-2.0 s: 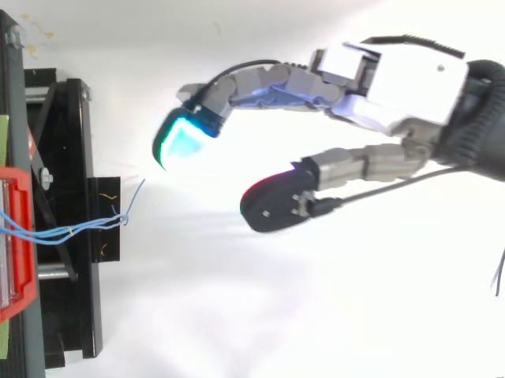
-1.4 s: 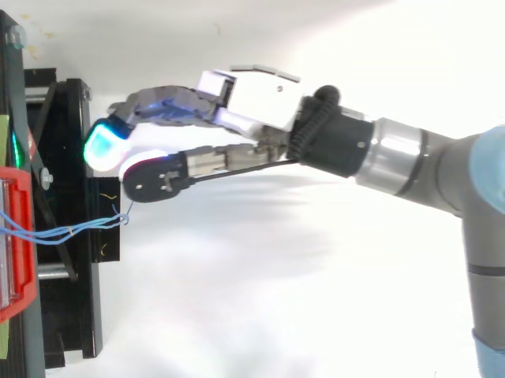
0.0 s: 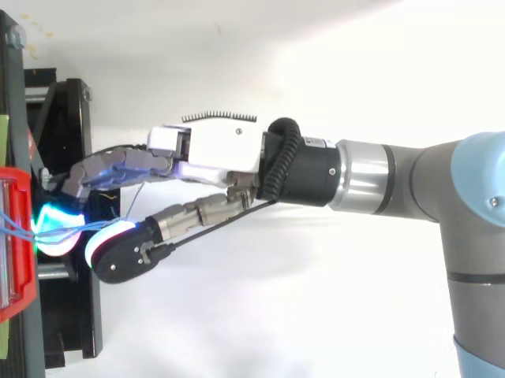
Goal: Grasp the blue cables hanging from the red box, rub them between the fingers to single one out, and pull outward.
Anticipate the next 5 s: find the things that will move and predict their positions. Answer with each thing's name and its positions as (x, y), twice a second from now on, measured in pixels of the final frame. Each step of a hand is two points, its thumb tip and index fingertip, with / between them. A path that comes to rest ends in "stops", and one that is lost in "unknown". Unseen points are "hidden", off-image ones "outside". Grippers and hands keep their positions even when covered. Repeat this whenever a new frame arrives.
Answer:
thin blue cable: (69, 228) (74, 226) (79, 225) (87, 226) (94, 231) (100, 247) (104, 262) (107, 271) (111, 276) stops
thin blue cable: (76, 228) (79, 228) (83, 228) (90, 229) (95, 232) (103, 248) (108, 265) (113, 275) (117, 280) stops
thin blue cable: (68, 235) (71, 235) (74, 235) (80, 238) (86, 242) (94, 258) (100, 273) (104, 281) (107, 286) (108, 287) (109, 295)
five-fingered robot hand: (88, 256)/(62, 253) (90, 249)/(70, 246) (92, 241)/(78, 238) (95, 240)/(85, 237) (98, 238)/(89, 242) (114, 263)/(106, 260) (125, 285)/(117, 281) (138, 298)/(127, 292) (155, 309)/(138, 295) (140, 299)/(136, 296) (142, 302)/(140, 294)

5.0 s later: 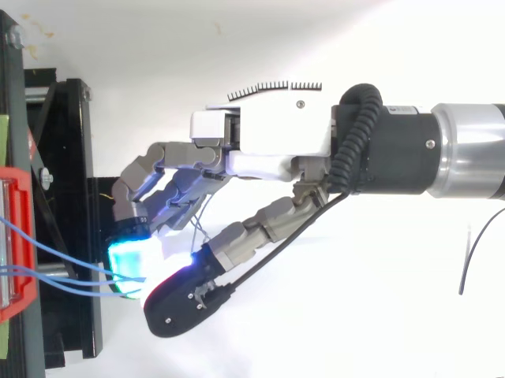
thin blue cable: (113, 273) (113, 272) (110, 271) (110, 270) (112, 269) (112, 266) (113, 265) (111, 267) (111, 264) (111, 263) (113, 267)
five-fingered robot hand: (142, 302)/(140, 294) (143, 302)/(141, 293) (151, 303)/(143, 293) (159, 307)/(144, 293) (147, 303)/(145, 292) (147, 302)/(147, 291) (152, 305)/(148, 291) (160, 311)/(151, 291) (143, 297)/(150, 289) (145, 299)/(150, 290) (149, 304)/(149, 291)

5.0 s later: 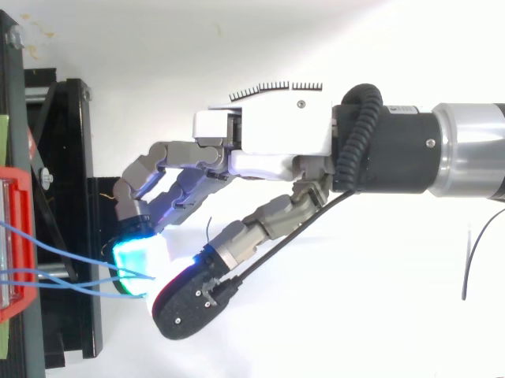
thin blue cable: (113, 267) (110, 267) (108, 278) (106, 276) (107, 273) (108, 273) (109, 273) (110, 271) (110, 271) (112, 270) (110, 266)
thin blue cable: (108, 295) (108, 293) (103, 278) (103, 280) (103, 296) (103, 298) (104, 299) (105, 300) (104, 299) (105, 299) (94, 307)
five-fingered robot hand: (149, 304)/(149, 291) (156, 309)/(151, 291) (147, 301)/(141, 292) (145, 298)/(142, 291) (140, 293)/(140, 291) (141, 295)/(142, 292) (144, 299)/(143, 294) (153, 307)/(146, 294) (149, 301)/(146, 293) (157, 304)/(149, 292) (151, 299)/(149, 291)

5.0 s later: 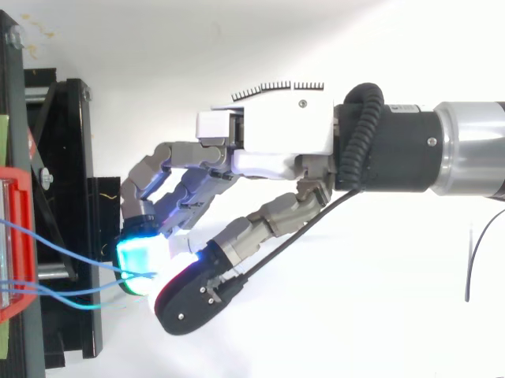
thin blue cable: (124, 280) (123, 280) (124, 282) (124, 282) (125, 283) (125, 283) (123, 284) (125, 281) (127, 281) (133, 279) (124, 290)
thin blue cable: (94, 307) (83, 297) (83, 298) (84, 299) (85, 301) (86, 304) (85, 309) stops
five-fingered robot hand: (151, 299)/(149, 291) (148, 298)/(155, 293) (159, 306)/(156, 293) (163, 308)/(158, 293) (168, 309)/(159, 293) (169, 308)/(160, 293) (161, 303)/(158, 293) (149, 295)/(155, 292) (149, 297)/(155, 293) (148, 298)/(153, 293) (160, 311)/(156, 293)

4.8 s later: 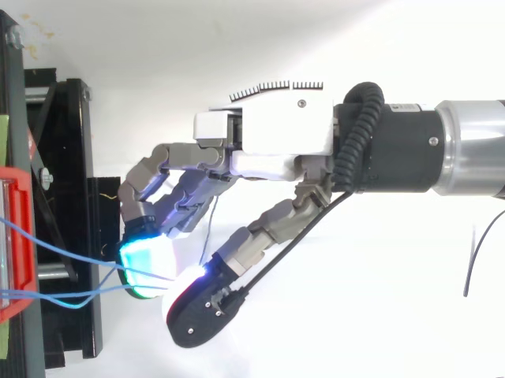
thin blue cable: (125, 287) (122, 295) (124, 294) (123, 294) (129, 294) (129, 297) (108, 291) (85, 284) (84, 291) (82, 282) (86, 283)
thin blue cable: (82, 302) (85, 318) (84, 312) (83, 309) (83, 309) (84, 311) (80, 301) (76, 285) (81, 286) stops
five-fingered robot hand: (163, 312)/(156, 294) (156, 309)/(155, 293) (148, 301)/(154, 291) (157, 306)/(156, 292) (157, 306)/(156, 292) (156, 306)/(156, 293) (157, 307)/(156, 293) (147, 298)/(153, 293) (139, 287)/(154, 291) (136, 283)/(154, 290) (141, 287)/(157, 290)

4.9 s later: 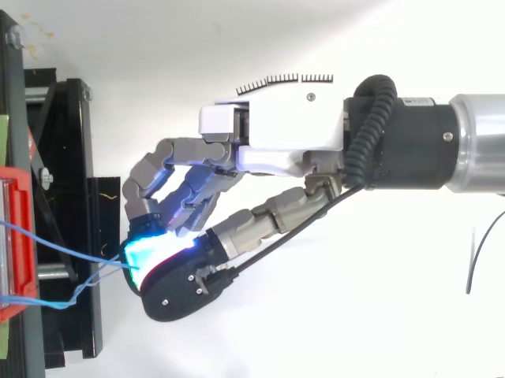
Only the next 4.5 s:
thin blue cable: (117, 264) (117, 265) (118, 266) (119, 258) (122, 240) (123, 217) stops
thin blue cable: (81, 284) (83, 282) (84, 281) (86, 278) (91, 272) stops
five-fingered robot hand: (140, 285)/(156, 289) (147, 296)/(159, 291) (151, 302)/(161, 293) (159, 292)/(169, 282) (179, 267)/(190, 257) (185, 239)/(198, 227) stops

